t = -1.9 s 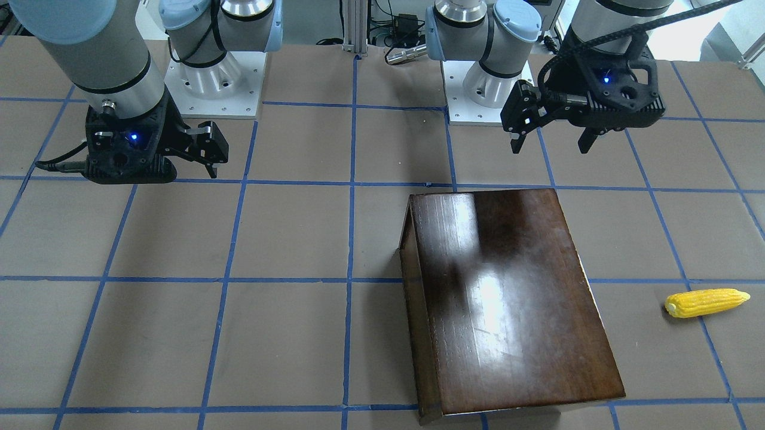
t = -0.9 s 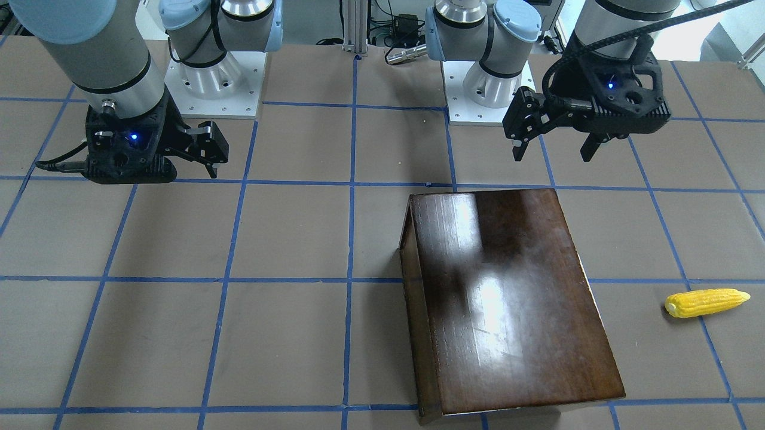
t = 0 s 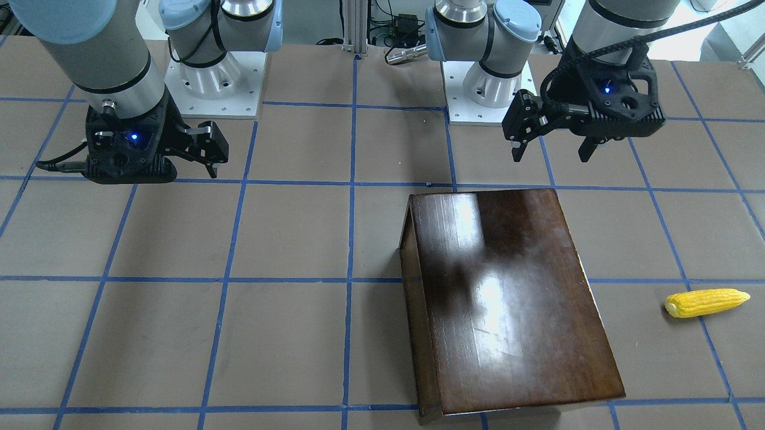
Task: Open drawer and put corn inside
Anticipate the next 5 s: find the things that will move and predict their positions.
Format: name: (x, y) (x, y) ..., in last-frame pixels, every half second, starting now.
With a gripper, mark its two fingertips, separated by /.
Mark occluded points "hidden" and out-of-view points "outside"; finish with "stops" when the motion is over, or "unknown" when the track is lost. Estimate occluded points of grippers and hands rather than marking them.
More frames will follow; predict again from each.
robot's left gripper: (578, 160)/(517, 159) (613, 178)/(553, 176) (653, 214)/(605, 209) (658, 259)/(619, 258) (646, 286)/(609, 283) (633, 299)/(598, 294) (628, 304)/(593, 296) (621, 303)/(587, 297) (619, 303)/(585, 299) (612, 302)/(580, 297) (606, 299)/(574, 295)

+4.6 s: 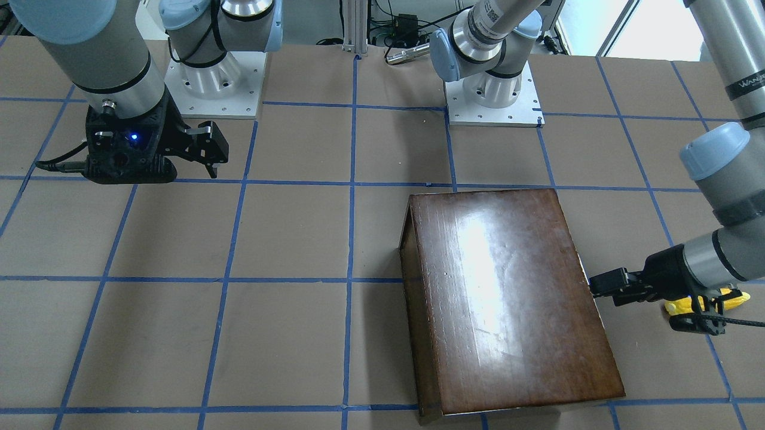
wooden drawer with white handle: hidden hidden (515, 300) (519, 299) (524, 299) (529, 299) (536, 299) (543, 299) (551, 298) (560, 298) (570, 298)
robot's left gripper: (610, 301)/(578, 297) (606, 299)/(574, 295) (605, 300)/(573, 296) (612, 300)/(579, 296) (619, 301)/(585, 297) (625, 299)/(591, 296) (634, 298)/(600, 295) (640, 297)/(607, 295) (650, 295)/(618, 293) (656, 294)/(624, 292) (669, 291)/(636, 290)

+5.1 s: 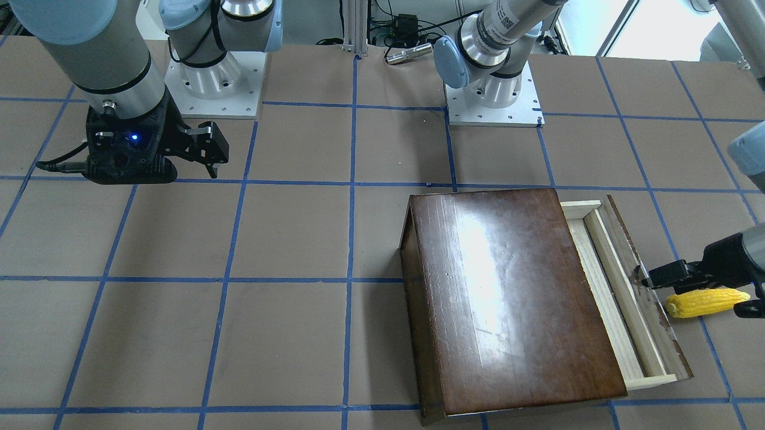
robot's left gripper: (671, 291)/(638, 289) (678, 289)/(645, 287) (683, 289)/(650, 288) (702, 283)/(665, 280) (730, 270)/(685, 254) (743, 284)/(699, 254) (737, 308)/(702, 270) (717, 309)/(694, 269) (710, 322)/(691, 282) (706, 325)/(687, 286) (705, 322)/(695, 304)

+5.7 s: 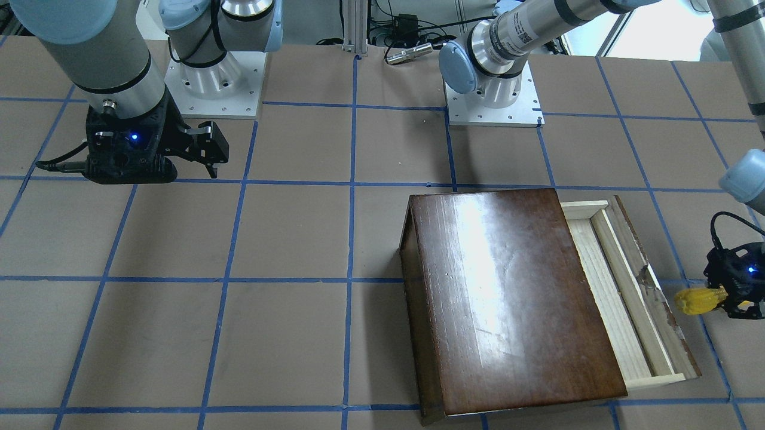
yellow corn cob: (716, 297) (726, 280) (736, 262) (703, 258) (662, 256) (635, 259) (626, 268) (615, 270) (613, 274) (614, 280) (614, 281)
robot's left gripper: (708, 311)/(701, 298) (728, 287)/(718, 274) (741, 270)/(724, 259) (692, 261)/(675, 255) (646, 257)/(630, 256) (633, 272)/(619, 273) (621, 278)/(607, 279) (610, 279)/(596, 279) (610, 281)/(596, 280) (628, 275)/(592, 274) (633, 261)/(595, 260)

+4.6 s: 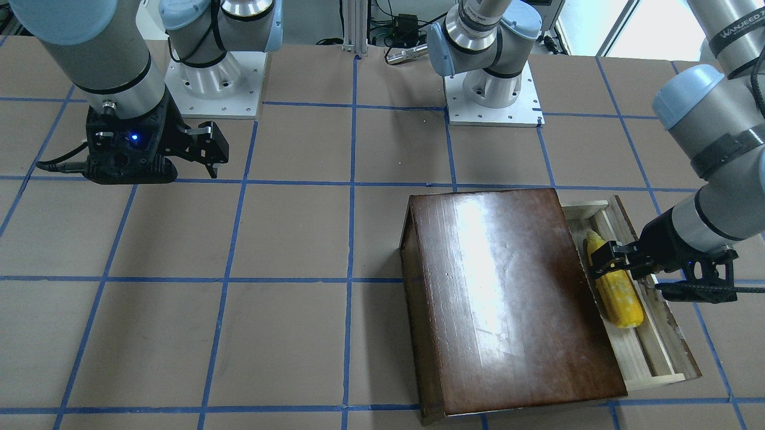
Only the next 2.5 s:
robot's left gripper: (630, 274)/(592, 273) (635, 257)/(595, 255) (639, 217)/(593, 216) (595, 180)/(544, 180) (579, 163)/(524, 163) (572, 162)/(514, 161)

